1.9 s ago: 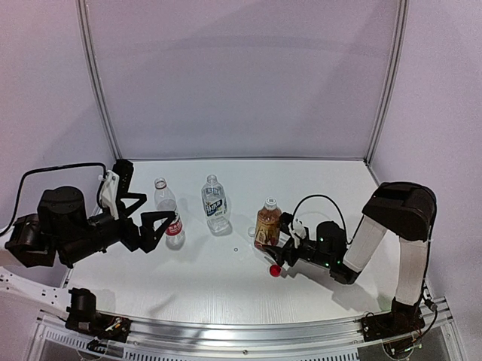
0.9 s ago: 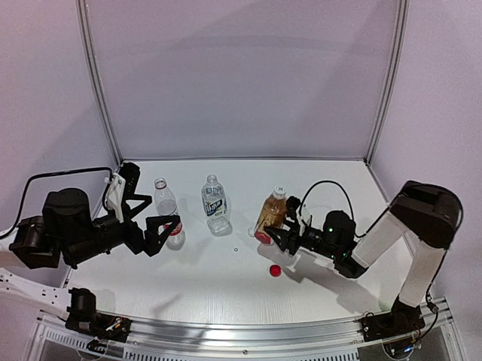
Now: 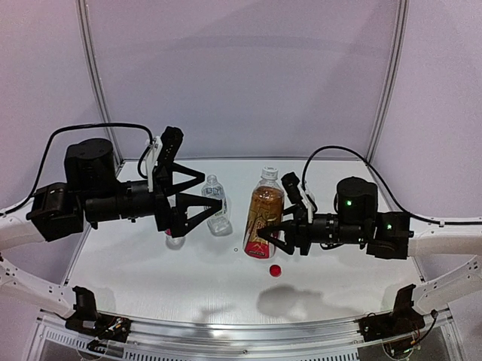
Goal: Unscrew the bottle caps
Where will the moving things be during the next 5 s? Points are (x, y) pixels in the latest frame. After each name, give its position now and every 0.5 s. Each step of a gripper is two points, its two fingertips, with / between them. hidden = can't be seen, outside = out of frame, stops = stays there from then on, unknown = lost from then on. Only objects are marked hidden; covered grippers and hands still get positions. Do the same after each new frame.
amber drink bottle with gold and red label: (264, 217) (267, 229) (265, 234) (265, 236) (265, 235) (265, 232) (264, 225) (277, 227) (280, 226) (283, 226) (280, 230)
white bottle cap: (270, 173) (267, 183) (263, 190) (262, 191) (263, 190) (260, 187) (246, 176) (257, 176) (261, 178) (263, 181) (259, 185)
left gripper: (221, 205)/(204, 178) (241, 196)/(230, 174) (261, 188)/(250, 173) (270, 191)/(261, 178) (270, 193)/(264, 183) (267, 191)/(262, 183) (251, 179)/(249, 172) (261, 179)/(258, 173) (267, 183)/(261, 174) (271, 193)/(260, 176) (267, 194)/(258, 177)
right gripper: (258, 232)/(270, 217) (261, 247)/(272, 227) (260, 253)/(271, 232) (260, 254)/(270, 234) (260, 255)/(273, 232) (264, 258)/(279, 226) (280, 259)/(285, 225) (277, 257)/(287, 224) (276, 253)/(289, 224) (276, 250)/(290, 225) (274, 253)/(287, 228)

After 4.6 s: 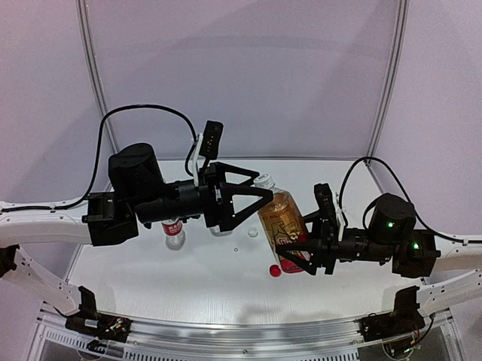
amber drink bottle with gold and red label: (283, 226) (278, 232) (275, 235) (276, 229) (276, 224) (276, 225) (276, 228) (274, 234) (275, 228) (277, 222) (278, 220)
white bottle cap: (264, 181) (257, 186) (252, 190) (254, 187) (256, 185) (256, 184) (255, 184) (250, 189) (254, 183) (257, 178) (258, 180)
left gripper: (272, 196)/(259, 176) (265, 193)/(257, 177) (260, 189)/(257, 179) (261, 185)/(254, 179) (263, 182)/(252, 178) (255, 190)/(247, 178) (245, 200)/(241, 177) (255, 190)/(253, 175) (262, 181)/(256, 172) (267, 173)/(258, 169) (263, 172)/(248, 169)
right gripper: (276, 249)/(290, 226) (273, 255)/(286, 229) (271, 258)/(283, 232) (270, 250)/(285, 228) (268, 242)/(286, 224) (269, 245)/(286, 225) (271, 252)/(285, 226) (269, 257)/(282, 231) (269, 249)/(284, 226) (269, 242)/(286, 221) (269, 237)/(288, 221)

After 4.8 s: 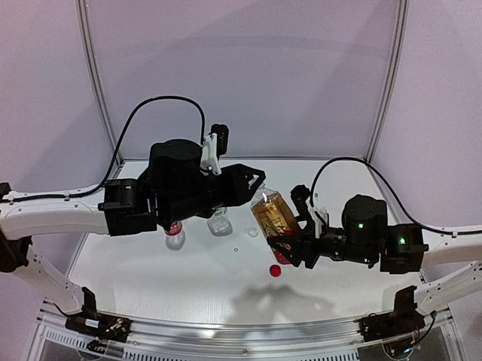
amber drink bottle with gold and red label: (276, 222) (281, 215) (275, 227) (274, 234) (274, 234) (273, 232) (275, 224) (279, 217) (280, 221) (277, 232) (276, 233)
left gripper: (264, 175)/(254, 172) (260, 165)/(237, 163) (242, 185)/(230, 168) (256, 194)/(254, 177) (256, 187)/(255, 175) (257, 184)/(255, 176) (260, 177)/(252, 174) (257, 172)/(239, 171) (246, 179)/(230, 172) (243, 194)/(240, 174) (251, 187)/(251, 175)
right gripper: (267, 240)/(286, 223) (271, 232)/(291, 217) (270, 248)/(284, 225) (271, 258)/(282, 231) (270, 258)/(282, 231) (270, 256)/(282, 229) (267, 243)/(284, 225) (270, 233)/(289, 218) (272, 239)/(289, 221) (273, 257)/(285, 229) (273, 258)/(285, 230)

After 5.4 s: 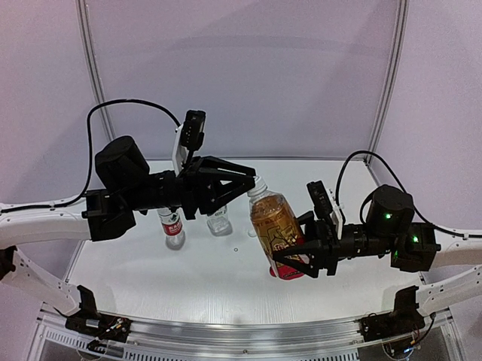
amber drink bottle with gold and red label: (276, 230) (281, 220) (281, 215) (283, 212) (277, 221) (274, 229) (274, 231) (274, 230) (276, 220) (279, 215) (285, 211)
white bottle cap: (255, 185) (262, 176) (262, 175) (267, 173) (259, 179) (254, 184) (253, 186) (253, 184) (255, 177) (261, 177) (269, 173)
left gripper: (255, 182)/(255, 172) (264, 172)/(258, 166) (267, 168)/(258, 166) (249, 171)/(231, 168) (232, 178)/(216, 168) (256, 190)/(245, 175) (262, 184)/(255, 173) (262, 178)/(257, 171) (264, 170)/(254, 167) (260, 177)/(243, 174) (253, 171)/(230, 174)
right gripper: (273, 255)/(285, 227) (273, 242)/(289, 220) (270, 233)/(290, 217) (272, 229)/(292, 214) (268, 240)/(286, 220) (267, 252)/(283, 227) (267, 254)/(282, 229) (267, 253)/(283, 228) (266, 238)/(286, 221) (270, 232)/(289, 217) (275, 226)/(294, 213)

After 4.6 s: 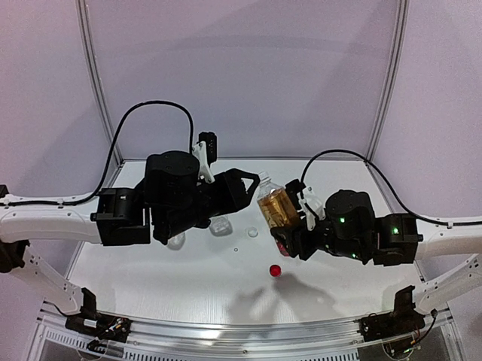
amber drink bottle with gold and red label: (279, 214) (285, 211) (279, 226) (277, 232) (276, 233) (277, 231) (279, 226) (280, 217) (281, 216) (299, 205) (316, 199)
white bottle cap: (262, 178) (270, 172) (258, 180) (257, 186) (255, 186) (257, 182) (259, 178) (255, 175) (245, 171) (245, 206) (255, 245)
left gripper: (259, 178)/(241, 175) (252, 170)/(228, 174) (241, 184)/(229, 172) (257, 187)/(250, 174) (261, 179)/(257, 170) (269, 175)/(263, 166) (269, 172)/(263, 165) (264, 172)/(254, 170) (253, 168)/(243, 167) (252, 203)/(241, 203) (260, 243)/(249, 242)
right gripper: (270, 231)/(289, 217) (276, 226)/(295, 212) (271, 248)/(287, 224) (272, 256)/(285, 229) (270, 257)/(285, 230) (271, 254)/(285, 228) (271, 249)/(287, 225) (271, 233)/(290, 218) (272, 231)/(291, 217) (287, 220)/(310, 208) (300, 213)/(326, 203)

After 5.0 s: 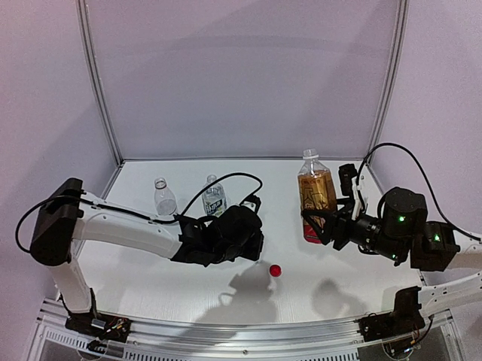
amber drink bottle with gold and red label: (317, 199) (316, 199) (316, 199) (316, 199) (308, 203) (294, 212) (289, 217) stops
white bottle cap: (255, 248) (261, 256) (265, 261) stops
left gripper: (261, 247)/(250, 245) (266, 255)/(256, 253) (269, 259)/(255, 255) (265, 244)/(244, 240) (252, 224)/(226, 216) (234, 202)/(205, 185) (251, 182)/(229, 170) (278, 178)/(260, 171) (282, 176)/(269, 172) (284, 176)/(274, 172) (282, 172)/(273, 169)
right gripper: (301, 213)/(327, 202) (301, 213)/(326, 202) (300, 213)/(326, 202) (300, 213)/(326, 202) (294, 218)/(318, 206) (282, 227)/(304, 213) (278, 235)/(299, 217) stops

